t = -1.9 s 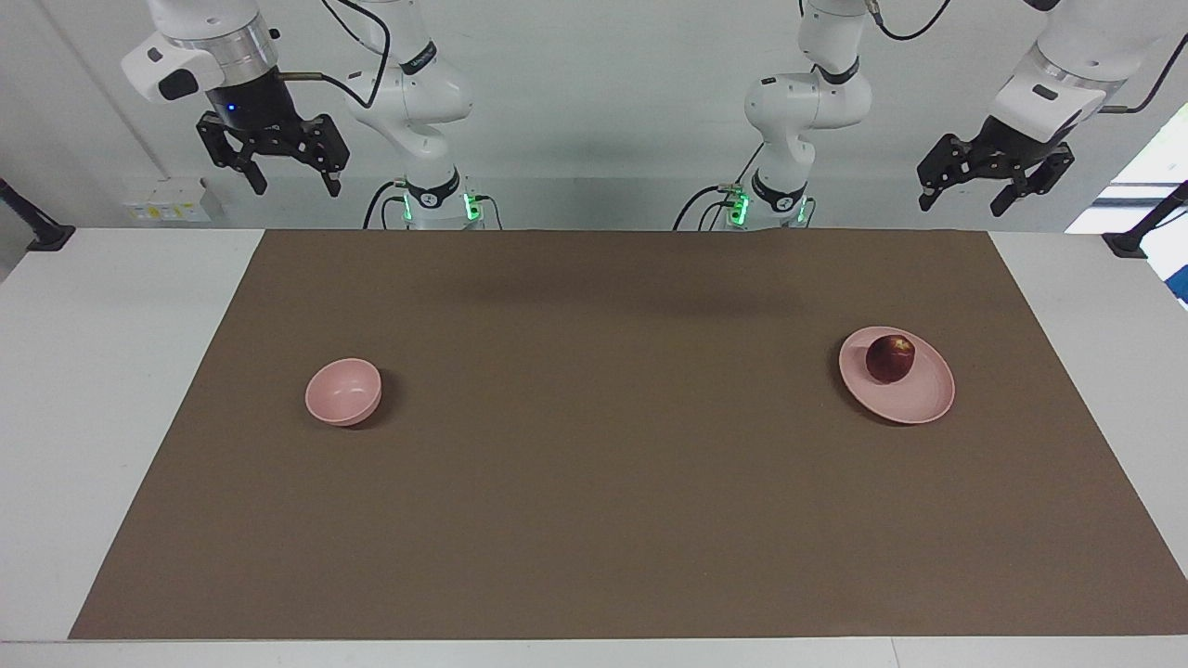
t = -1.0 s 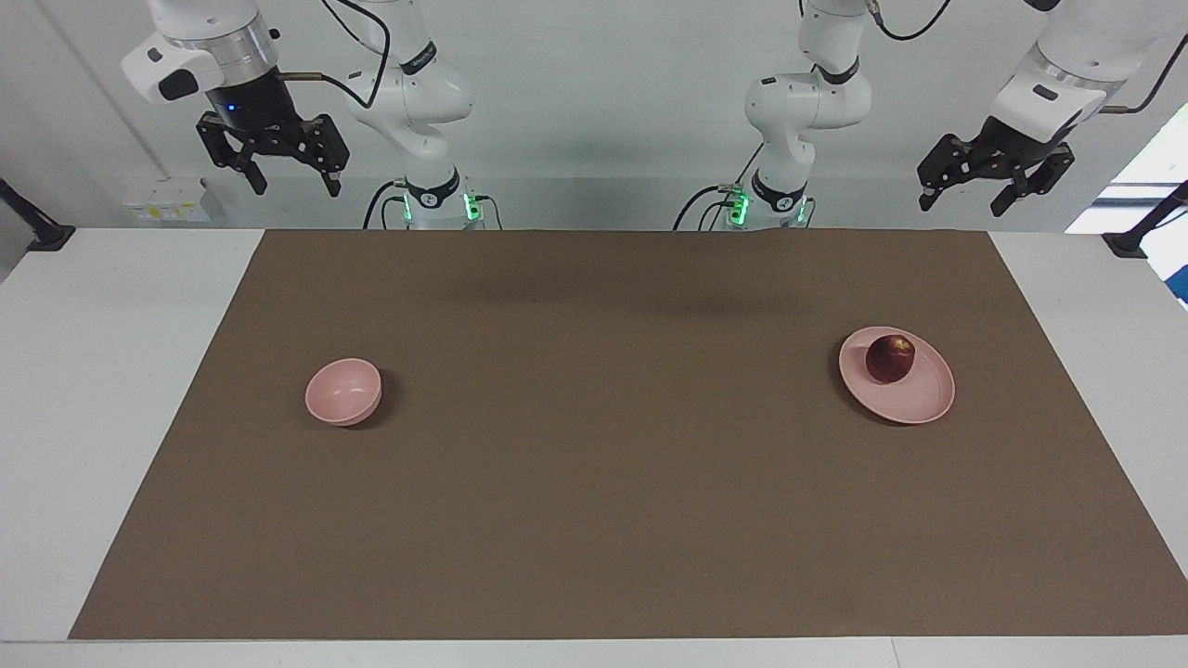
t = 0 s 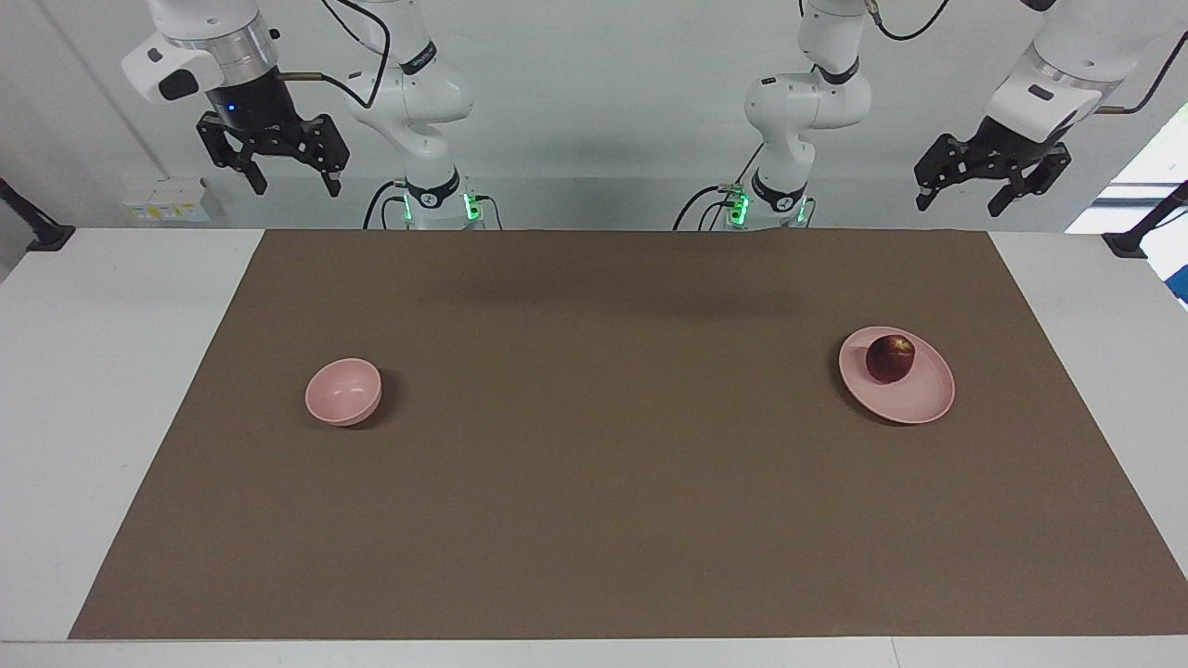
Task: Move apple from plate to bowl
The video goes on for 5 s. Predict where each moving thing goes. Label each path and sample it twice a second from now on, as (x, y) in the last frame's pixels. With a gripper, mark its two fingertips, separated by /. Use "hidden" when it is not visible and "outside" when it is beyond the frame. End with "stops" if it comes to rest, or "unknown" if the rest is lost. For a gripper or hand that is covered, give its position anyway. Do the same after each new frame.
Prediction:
dark red apple: (891, 358) (891, 358) (891, 358) (891, 358) (891, 358) (891, 358) (891, 358) (893, 358) (847, 337) (763, 317) (689, 292)
robot's left gripper: (925, 205)/(992, 210) (924, 205)/(991, 210) (917, 218)/(984, 224) (920, 291)/(981, 295) (903, 325)/(960, 333) (879, 352)/(932, 358) (874, 357)/(920, 362) (880, 359)/(915, 363) (854, 331)/(887, 340) (756, 316)/(786, 326) (682, 287)/(705, 301)
robot's right gripper: (264, 189)/(333, 191) (265, 189)/(333, 191) (265, 189)/(333, 191) (265, 188)/(334, 190) (266, 187)/(335, 189) (271, 186)/(339, 187) (269, 185)/(337, 187) (278, 186)/(344, 187) (297, 186)/(360, 185) (368, 198)/(422, 199) (434, 208)/(474, 220)

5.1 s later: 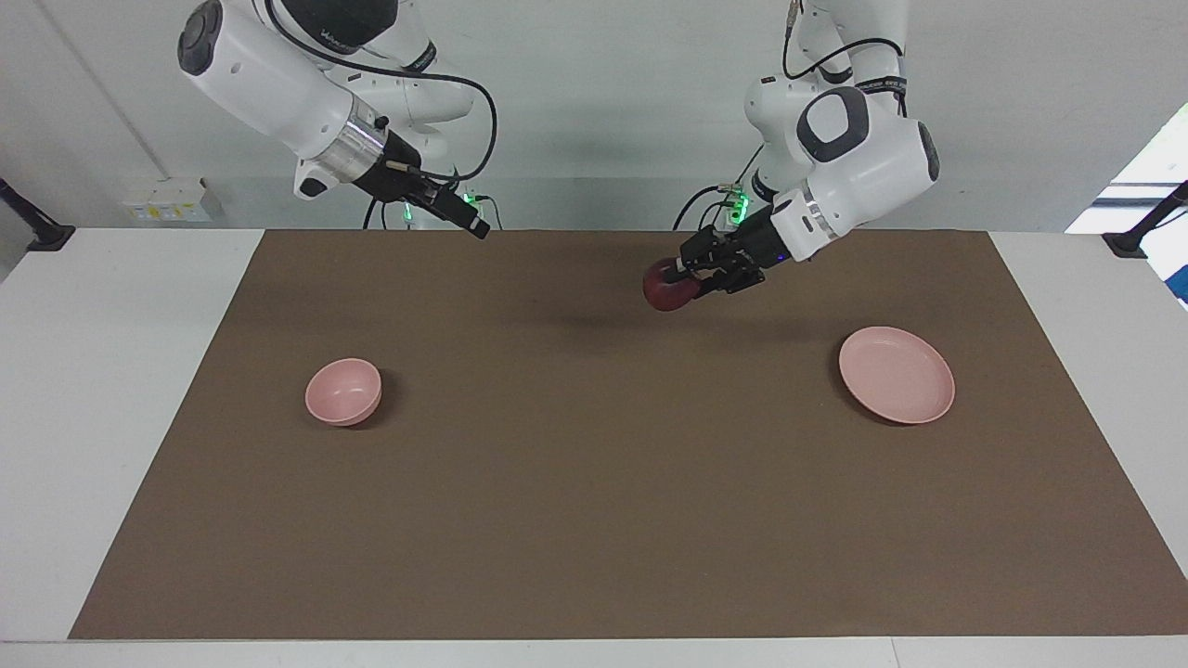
dark red apple: (670, 284) (625, 274) (587, 260) (575, 251) (575, 248) (575, 247) (575, 247) (568, 245) (531, 249) (473, 265) (429, 281)
robot's left gripper: (669, 280)/(692, 294) (622, 267)/(642, 283) (584, 250)/(604, 268) (574, 238)/(594, 257) (574, 238)/(594, 257) (574, 238)/(594, 257) (574, 238)/(594, 257) (580, 233)/(607, 261) (596, 243)/(634, 273) (677, 277)/(725, 294) (780, 295)/(836, 299)
robot's right gripper: (449, 215)/(484, 232) (495, 223)/(517, 254) (533, 241)/(550, 279) (549, 239)/(568, 278) (556, 236)/(575, 275) (563, 233)/(583, 272) (567, 238)/(584, 270) (563, 236)/(581, 268) (524, 241)/(544, 268) (452, 267)/(478, 286) (420, 278)/(452, 293)

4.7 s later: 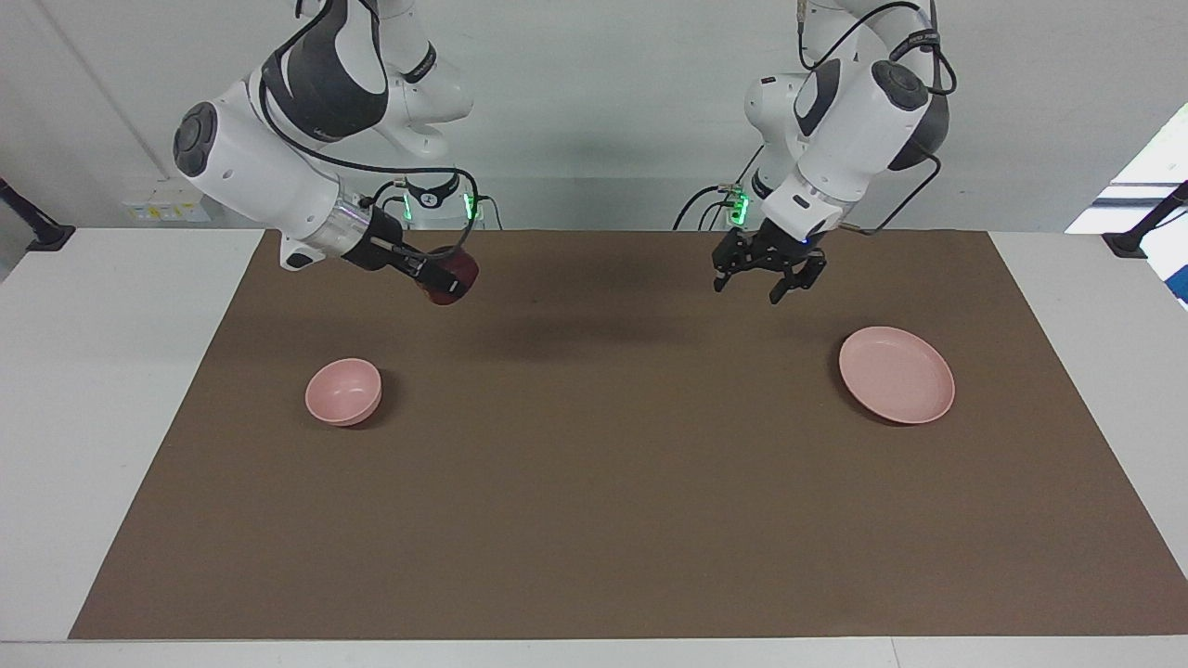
dark red apple: (447, 275) (414, 287) (373, 312) (340, 344) (332, 367) (335, 384) (337, 390) stops
robot's left gripper: (724, 290)/(776, 301) (815, 280)/(874, 285) (880, 242)/(946, 245) (908, 221)/(975, 224) stops
robot's right gripper: (430, 275)/(460, 291) (409, 281)/(442, 296) (353, 314)/(394, 322) (321, 350)/(368, 350) (312, 372)/(361, 369) (312, 392)/(359, 389) (321, 395)/(367, 392) stops

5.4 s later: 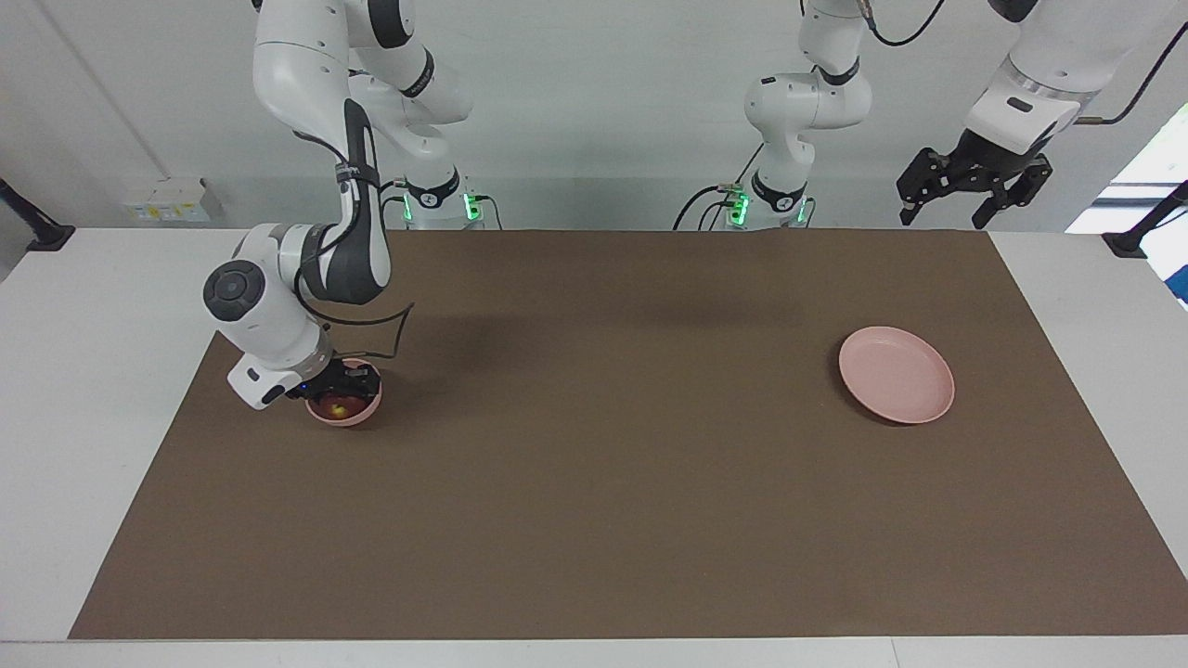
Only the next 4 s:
robot's right gripper: (324, 401)/(368, 399) (323, 401)/(368, 399) (317, 400)/(370, 397) (312, 401)/(366, 398) (303, 363)/(361, 364) (290, 307)/(353, 310) (260, 225)/(328, 230) (245, 166)/(315, 170) (257, 187)/(325, 190)

